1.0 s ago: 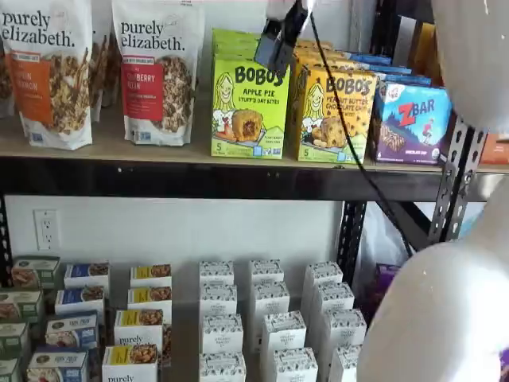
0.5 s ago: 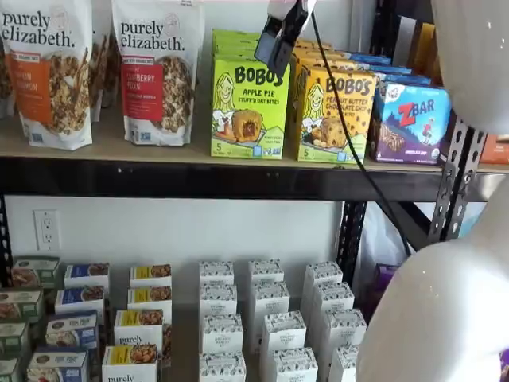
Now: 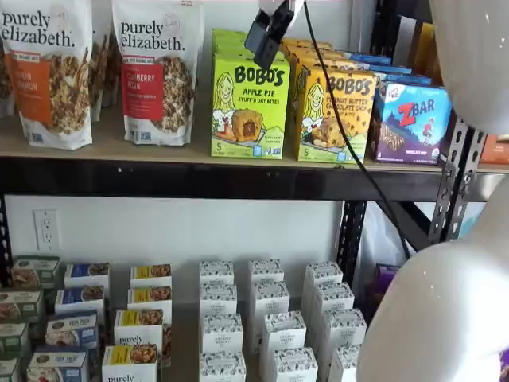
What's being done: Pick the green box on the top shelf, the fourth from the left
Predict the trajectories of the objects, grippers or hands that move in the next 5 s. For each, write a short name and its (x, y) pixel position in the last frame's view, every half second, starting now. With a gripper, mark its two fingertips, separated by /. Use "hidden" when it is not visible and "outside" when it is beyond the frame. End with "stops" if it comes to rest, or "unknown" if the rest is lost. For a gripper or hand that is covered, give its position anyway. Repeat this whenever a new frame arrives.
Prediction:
robot gripper: (262, 66)/(250, 49) (250, 64)/(241, 45) (245, 63)/(238, 43) (245, 70)/(238, 48) (247, 82)/(239, 56) (247, 86)/(240, 60) (247, 88)/(241, 63) (246, 93)/(241, 66) (243, 93)/(242, 71) stops

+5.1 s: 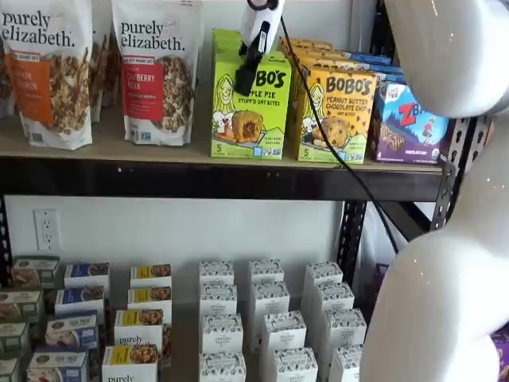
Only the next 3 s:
green Bobo's apple pie box: (250, 107) (250, 107) (250, 106) (252, 104) (261, 107) (272, 109) (287, 110)
robot gripper: (242, 93)/(243, 75) (242, 93)/(243, 75) (241, 92)/(243, 74) (243, 90)/(244, 72) (251, 92)/(252, 72) (263, 93)/(262, 73) (278, 93)/(276, 73)

